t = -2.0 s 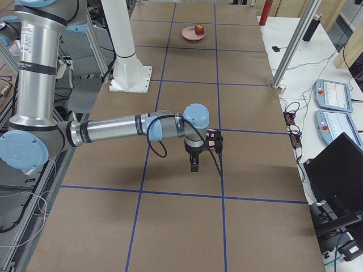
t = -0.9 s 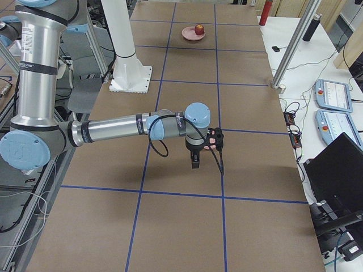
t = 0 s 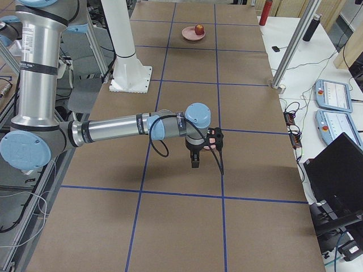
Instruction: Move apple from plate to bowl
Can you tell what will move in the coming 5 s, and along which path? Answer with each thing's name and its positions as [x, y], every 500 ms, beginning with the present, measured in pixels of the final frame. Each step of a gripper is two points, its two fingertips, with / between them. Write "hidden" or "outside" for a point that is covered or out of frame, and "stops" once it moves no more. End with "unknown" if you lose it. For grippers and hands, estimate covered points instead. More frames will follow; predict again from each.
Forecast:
pink bowl: [209, 140] [209, 140] [209, 140] [209, 140] [209, 140] [209, 140] [208, 139] [212, 123] [216, 100] [221, 76] [219, 76]
robot's right gripper: [193, 146]/[194, 164] [193, 145]/[194, 163] [197, 137]/[199, 155] [204, 139]/[211, 153] [207, 138]/[213, 152] [208, 143]/[211, 154] [209, 148]/[209, 149] [213, 128]/[213, 129] [214, 87]/[214, 87] [217, 79]/[217, 79] [215, 81]/[215, 82]

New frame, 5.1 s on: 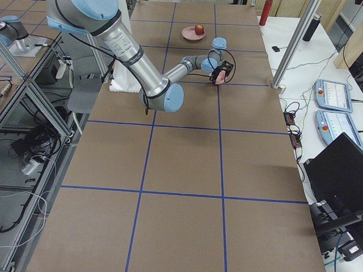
red apple: [199, 29] [199, 29] [199, 29] [199, 29] [199, 29] [199, 29] [199, 30] [200, 30] [200, 30] [202, 35] [208, 45]
robot's left gripper: outside outside/[201, 0] [200, 6]/[199, 10] [201, 15]/[200, 20] [201, 20]/[200, 25] [201, 22]/[200, 27] [199, 24]/[199, 29] [199, 25]/[198, 31] [200, 27]/[199, 32] [202, 26]/[201, 30] [207, 40]/[206, 45]
robot's right gripper: [214, 82]/[214, 82] [218, 79]/[216, 82] [225, 95]/[220, 107] [215, 113]/[211, 127] [214, 115]/[211, 129] [215, 116]/[211, 130] stops

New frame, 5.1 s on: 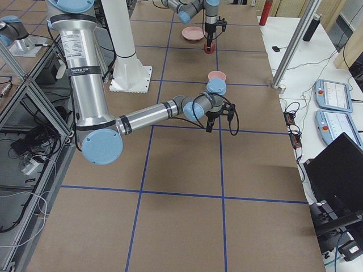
red apple: [209, 48] [213, 58] [217, 69] [217, 73] [217, 74] [217, 77] stops
robot's left gripper: [211, 47]/[210, 53] [222, 62]/[221, 68] [220, 68]/[219, 74] [216, 70]/[216, 76] [216, 70]/[216, 76] [217, 68]/[217, 76] [216, 53]/[216, 58] [214, 19]/[211, 24] [210, 4]/[206, 9] [210, 2]/[207, 7] [211, 1]/[208, 6]
robot's right gripper: [212, 117]/[209, 131] [212, 118]/[209, 131] [212, 117]/[209, 131] [212, 117]/[209, 130] [212, 116]/[209, 130] [213, 116]/[209, 130] [213, 116]/[210, 129] [219, 118]/[216, 132] [223, 126]/[224, 141] [224, 125]/[226, 140] [226, 119]/[229, 135]

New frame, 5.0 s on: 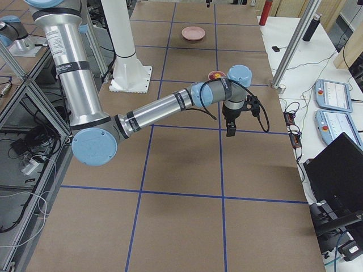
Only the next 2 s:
robot's right gripper: [226, 119]/[229, 135] [224, 119]/[226, 135] [221, 122]/[222, 138] [220, 124]/[222, 140] [219, 124]/[221, 141]

